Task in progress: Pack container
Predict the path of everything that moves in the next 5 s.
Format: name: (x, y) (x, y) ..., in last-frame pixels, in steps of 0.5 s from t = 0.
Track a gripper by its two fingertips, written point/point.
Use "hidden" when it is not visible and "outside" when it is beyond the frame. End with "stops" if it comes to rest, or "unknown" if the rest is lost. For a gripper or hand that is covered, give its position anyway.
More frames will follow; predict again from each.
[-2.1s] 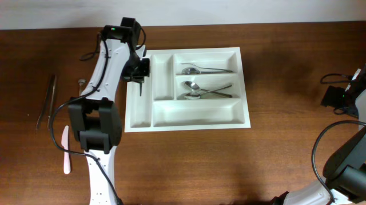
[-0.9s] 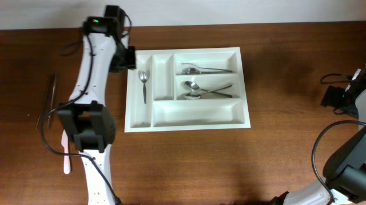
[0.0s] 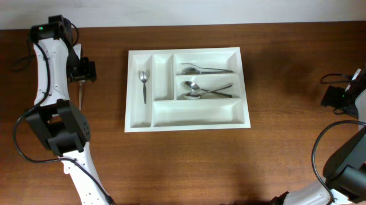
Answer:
small metal spoon: (81, 93) (81, 93) (81, 93) (81, 93) (81, 93) (82, 94) (93, 88) (104, 83) (115, 78) (117, 73) (122, 71)
left gripper: (77, 80)/(93, 79) (75, 92)/(90, 92) (75, 92)/(92, 92) (75, 93)/(92, 93) (78, 94)/(83, 94) (79, 94)/(83, 94) (91, 88)/(96, 88) (103, 82)/(108, 82) (115, 77)/(120, 77) (117, 72)/(122, 72) (122, 70)/(127, 71)

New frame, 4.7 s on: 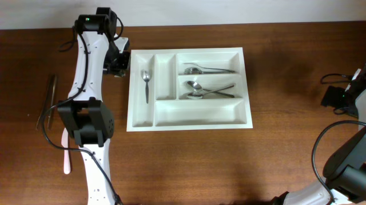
small metal spoon: (117, 74) (125, 69) (134, 65) (139, 70) (143, 93) (144, 98) stops
left gripper: (117, 73)/(121, 73) (126, 69)/(131, 69) (136, 64)/(141, 65) (139, 69)/(144, 69) (136, 70)/(144, 71) (114, 72)/(125, 73) (88, 73)/(102, 74) (66, 76)/(82, 77) (59, 82)/(76, 83) (52, 88)/(69, 90) (47, 94)/(65, 96)

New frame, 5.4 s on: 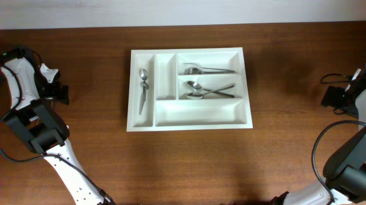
metal tongs: (48, 101) (48, 101) (48, 101) (67, 97) (114, 86) (162, 75) (191, 76) (193, 94) (195, 107) (190, 108) (196, 110)
left gripper: (47, 101)/(67, 102) (48, 102)/(62, 103) (48, 103)/(57, 103) (65, 99)/(71, 100) (109, 89)/(114, 91) (152, 78)/(156, 82) (180, 79)/(183, 83) (184, 96)/(187, 100) (188, 107)/(190, 112) (182, 108)/(184, 112) (190, 109)/(191, 113)

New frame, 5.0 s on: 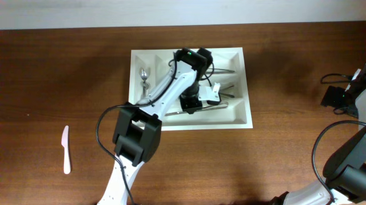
left gripper: (190, 109)/(191, 113) (195, 112)/(196, 117) (194, 100)/(201, 101) (193, 89)/(206, 85) (164, 74)/(182, 71) (117, 61)/(136, 63) (77, 105)/(97, 103) (72, 146)/(93, 143) (68, 142)/(89, 141) (64, 151)/(82, 149) (63, 151)/(83, 147)

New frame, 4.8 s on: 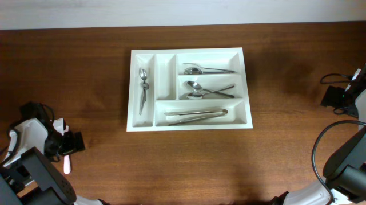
pale pink plastic knife: (66, 150) (66, 150) (66, 150) (66, 150) (65, 150) (61, 151) (62, 144) (64, 131) (83, 109) (116, 91) (150, 73)
left gripper: (63, 153)/(83, 149) (63, 150)/(82, 145) (64, 151)/(85, 146) (63, 152)/(76, 150) (62, 154)/(69, 152) (59, 155)/(65, 154) (60, 147)/(65, 146) (62, 135)/(67, 134) (80, 114)/(85, 113) (114, 97)/(119, 96) (148, 80)/(152, 80)

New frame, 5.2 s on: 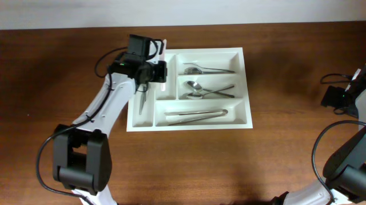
pale pink plastic knife: (164, 65) (168, 72) (169, 79) stops
left gripper: (161, 73)/(166, 73) (166, 76)/(171, 76) (167, 78)/(172, 78) (162, 54)/(173, 52) (121, 58)/(135, 57) (88, 73)/(107, 73) (80, 128)/(119, 131) (83, 147)/(121, 149) (91, 140)/(127, 144) (98, 133)/(133, 140) (105, 127)/(137, 136)

